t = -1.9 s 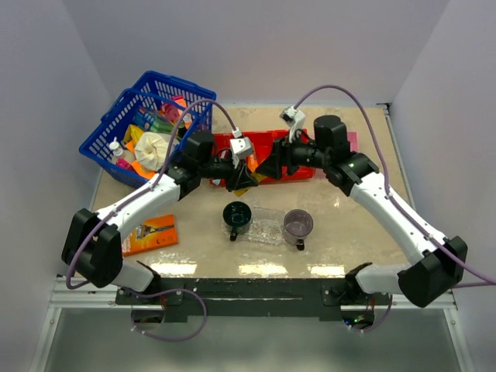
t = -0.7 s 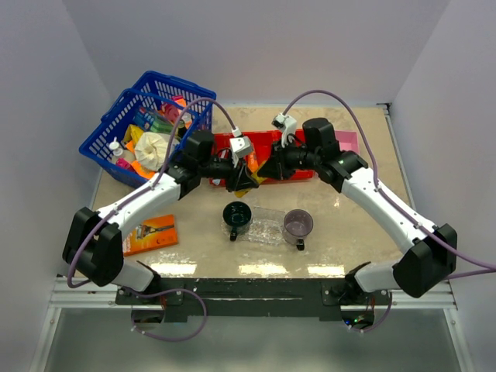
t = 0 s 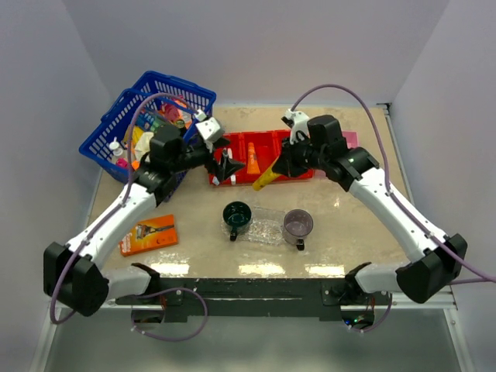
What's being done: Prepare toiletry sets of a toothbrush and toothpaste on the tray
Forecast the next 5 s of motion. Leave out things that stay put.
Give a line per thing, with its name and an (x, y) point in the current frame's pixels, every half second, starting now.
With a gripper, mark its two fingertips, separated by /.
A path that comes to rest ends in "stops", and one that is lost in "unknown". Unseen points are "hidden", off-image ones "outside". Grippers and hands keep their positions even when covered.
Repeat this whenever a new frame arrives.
yellow toothpaste tube: (267, 176) (287, 188) (282, 195) (278, 202) (275, 205) (274, 205) (274, 205) (275, 208) (276, 210) (275, 210) (275, 215)
robot's left gripper: (231, 143)/(245, 164) (205, 137)/(227, 153) (201, 137)/(225, 152) (205, 138)/(227, 154) (206, 139)/(228, 155) stops
robot's right gripper: (275, 168)/(276, 168) (293, 179)/(293, 179) (285, 192)/(286, 192) (279, 194)/(279, 193) (276, 195)/(276, 195) (275, 196)/(275, 196) (275, 196)/(275, 196) (276, 199)/(277, 199) (277, 201)/(277, 200) (276, 203)/(276, 203) (275, 207)/(275, 207)

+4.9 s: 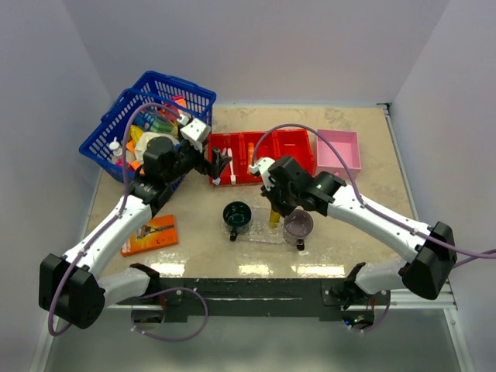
robot's left gripper: (209, 141)/(231, 157) (210, 141)/(231, 157) (210, 141)/(231, 158) (210, 141)/(231, 158) (210, 141)/(231, 158) (204, 139)/(227, 154) (197, 137)/(222, 149) stops
robot's right gripper: (275, 207)/(275, 207) (275, 208)/(275, 208) (274, 209)/(274, 209) (273, 212)/(275, 211) (268, 214)/(278, 204) (267, 204)/(283, 191) (260, 165)/(276, 159) (254, 174)/(265, 171) (255, 168)/(263, 167) (252, 168)/(260, 167) (252, 168)/(256, 167)

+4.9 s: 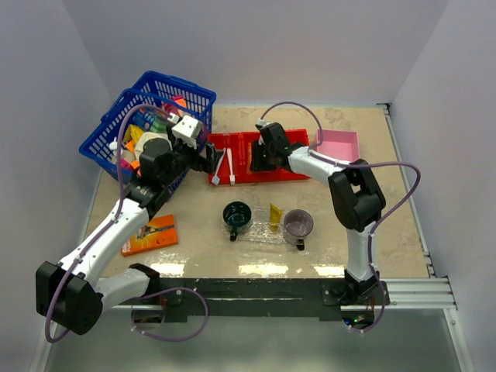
orange toothpaste tube: (252, 160) (250, 159) (246, 149) (243, 144) (243, 148) (245, 151) (247, 153) (250, 159) hidden hidden (246, 184)
robot's left gripper: (198, 138)/(222, 151) (197, 138)/(222, 151) (203, 139)/(225, 153) (226, 150)/(243, 170) (235, 156)/(249, 177) (244, 165)/(253, 181) (249, 165)/(250, 168) (251, 167)/(251, 167) (252, 169)/(252, 169) (250, 172)/(250, 172) (247, 166)/(247, 166)
robot's right gripper: (251, 168)/(258, 168) (253, 167)/(253, 167) (252, 161)/(252, 161) (250, 152)/(250, 152) (250, 152)/(250, 152) (251, 158)/(251, 158) (251, 161)/(251, 161) (252, 161)/(254, 162) (257, 149)/(265, 151) (287, 144)/(299, 148) (307, 146)/(322, 148)

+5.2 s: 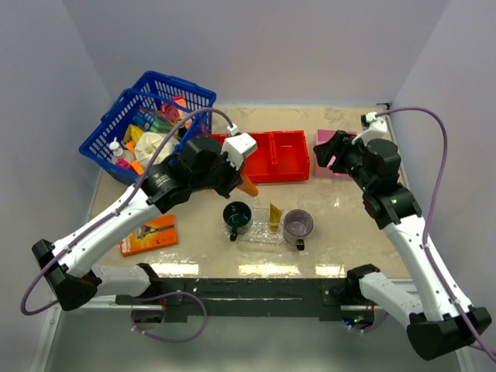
orange toothpaste tube: (246, 184) (247, 204) (254, 203) (257, 203) (256, 203) (256, 204) (257, 205) stops
robot's left gripper: (242, 181)/(242, 181) (244, 198)/(244, 198) (250, 196)/(250, 196) (253, 195)/(253, 195) (253, 195)/(253, 195) (254, 195)/(254, 195) (254, 197)/(254, 197) (255, 197)/(255, 197) (256, 198)/(256, 198) stops
robot's right gripper: (316, 147)/(333, 149) (325, 151)/(345, 152) (326, 154)/(347, 155) (329, 155)/(351, 156) stops

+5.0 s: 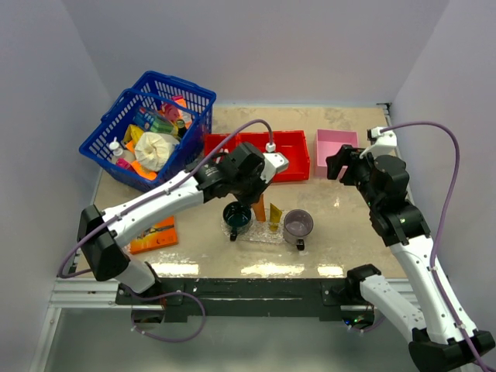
orange toothpaste tube: (259, 207) (259, 210) (260, 214) stops
robot's left gripper: (258, 200)/(258, 200) (260, 203)/(260, 203) (260, 206)/(260, 206) (259, 207)/(260, 209) (256, 202)/(263, 212) (252, 193)/(265, 212) (233, 169)/(249, 181) (221, 168)/(234, 171) (224, 174)/(234, 176) (225, 175)/(234, 176) (226, 178)/(234, 180)

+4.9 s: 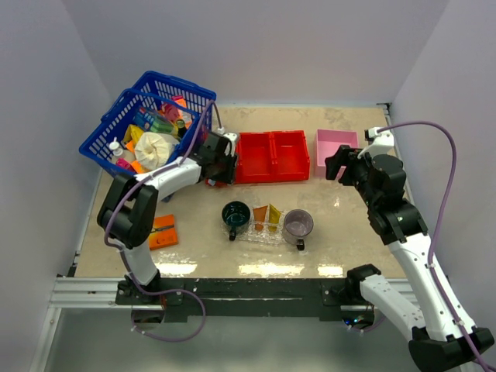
white toothbrush: hidden hidden (228, 158) (233, 152) (237, 157) (231, 167) hidden hidden hidden hidden (274, 146)
robot's left gripper: (226, 177)/(234, 179) (226, 179)/(231, 181) (221, 172)/(225, 174) (220, 166)/(224, 168) (221, 169)/(225, 171) (224, 175)/(227, 178) (226, 178)/(229, 181) (231, 172)/(233, 175) (226, 152)/(242, 168) (211, 134)/(233, 153) (245, 152)/(258, 173)
robot's right gripper: (327, 158)/(350, 159) (327, 158)/(350, 159) (327, 158)/(350, 159) (291, 162)/(307, 155) (243, 182)/(253, 166) (239, 175)/(250, 158) (236, 174)/(244, 160) (237, 174)/(238, 172) (238, 169)/(238, 169) (248, 163)/(249, 163) (270, 137)/(270, 136)

